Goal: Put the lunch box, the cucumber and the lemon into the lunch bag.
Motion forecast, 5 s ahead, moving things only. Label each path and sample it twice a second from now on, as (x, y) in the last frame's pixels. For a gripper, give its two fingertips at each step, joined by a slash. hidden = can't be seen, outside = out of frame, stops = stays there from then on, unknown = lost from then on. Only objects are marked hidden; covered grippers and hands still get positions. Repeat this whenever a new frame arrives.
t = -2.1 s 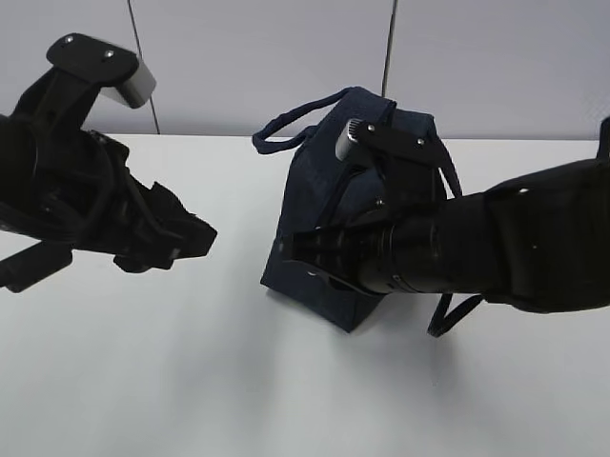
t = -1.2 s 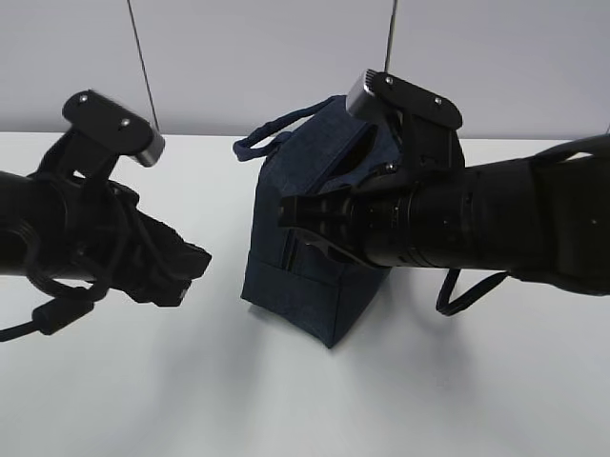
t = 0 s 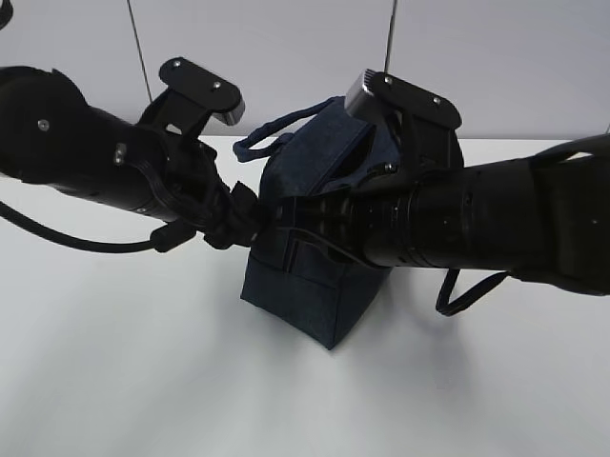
dark blue lunch bag: (326, 220) (326, 220) (326, 221) (328, 223) (330, 224) (329, 225) (327, 227) (325, 228) (323, 230) stops
robot's left gripper: (226, 196)/(258, 217) (251, 210)/(271, 224) (261, 223)/(261, 223) (260, 229)/(260, 229) (259, 238)/(259, 238) (257, 245)/(257, 246) (251, 251)/(251, 251) (251, 251)/(251, 251) (252, 251)/(252, 251) (251, 258)/(251, 258) (256, 263)/(256, 263)
robot's right gripper: (298, 232)/(298, 232) (298, 232)/(298, 232) (294, 233)/(294, 233) (304, 211)/(304, 211) (307, 191)/(307, 191) (309, 167)/(309, 167) (314, 150)/(314, 150) (334, 130)/(334, 130) (332, 108)/(332, 108) (322, 101)/(322, 101) (341, 97)/(341, 97)

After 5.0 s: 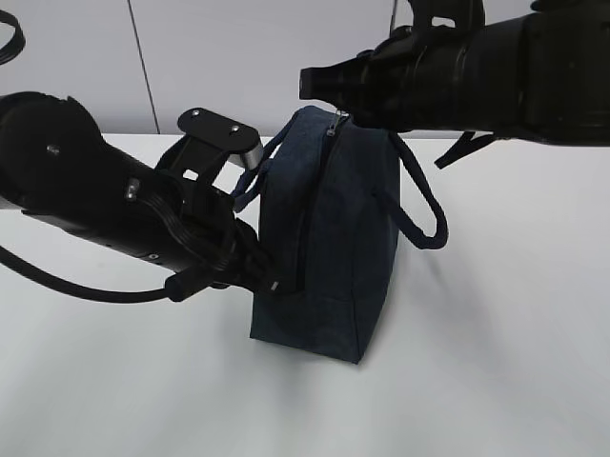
dark blue lunch bag: (326, 233) (324, 236) (316, 238) (308, 247) (301, 255) (298, 260) (298, 260) (298, 260) (298, 260) (297, 260) (293, 258)
robot's left gripper: (258, 265)/(259, 265) (264, 271)/(264, 271) (232, 258)/(232, 258) (211, 281)/(211, 281) (204, 284)/(204, 284) (200, 291)/(200, 291) (180, 294)/(210, 309) (179, 183)/(218, 203) (211, 130)/(246, 143) (241, 155)/(274, 166) (261, 174)/(268, 176)
robot's right gripper: (343, 96)/(343, 96) (346, 95)/(346, 95) (344, 95)/(344, 95) (353, 95)/(353, 95) (367, 94)/(367, 94) (365, 106)/(365, 106) (360, 104)/(360, 104) (355, 104)/(355, 104) stops

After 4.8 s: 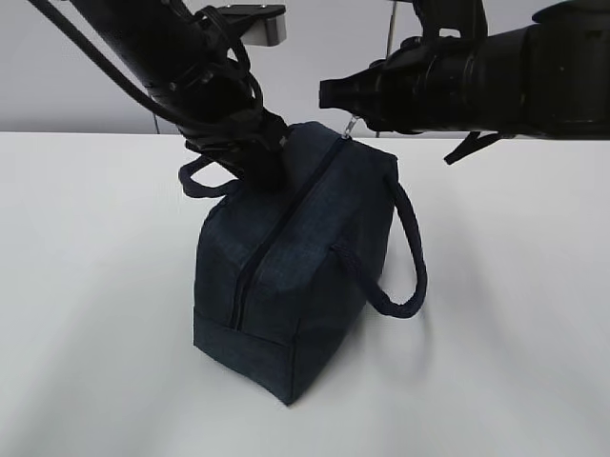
dark blue lunch bag: (295, 259) (291, 254) (269, 238) (253, 238) (240, 229) (229, 219) (220, 210) (211, 204) (206, 204) (200, 205) (198, 204)
robot's left gripper: (253, 174)/(273, 181) (264, 176)/(265, 176) (243, 167)/(243, 167) (227, 166)/(227, 166) (211, 146)/(211, 146) (208, 128)/(208, 128) (203, 102)/(203, 102) (196, 87)/(196, 87) (195, 76)/(195, 76) (192, 77)/(192, 77) (184, 76)/(184, 76)
robot's right gripper: (353, 104)/(353, 104) (353, 104)/(353, 104) (353, 103)/(353, 103) (356, 98)/(356, 98) (363, 96)/(363, 96) (363, 100)/(363, 100) (361, 99)/(361, 99) (360, 99)/(360, 99) (358, 98)/(358, 98) (352, 99)/(352, 99) (342, 99)/(369, 98)

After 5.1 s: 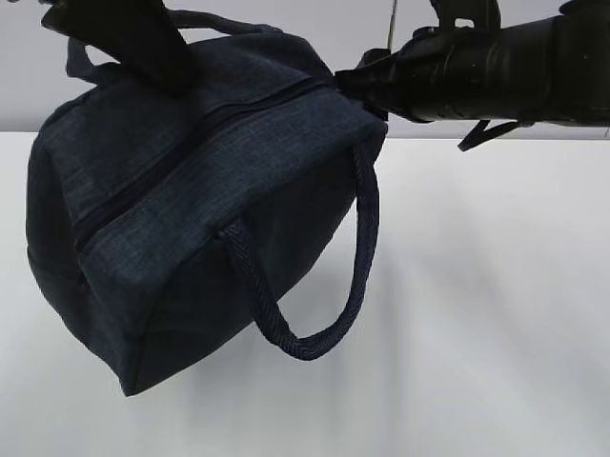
dark blue lunch bag: (197, 204) (233, 216) (294, 183) (308, 197) (306, 224) (302, 236) (298, 236) stops
robot's left gripper: (182, 76)/(182, 76) (207, 110)/(207, 110) (287, 71)/(287, 71) (302, 67)/(302, 66) (301, 140)/(301, 140) (289, 161)/(300, 156) (246, 172)/(276, 161) (220, 140)/(252, 132) (122, 40)/(161, 40) outside outside
robot's right gripper: (341, 95)/(372, 94) outside outside outside outside outside outside outside outside outside outside

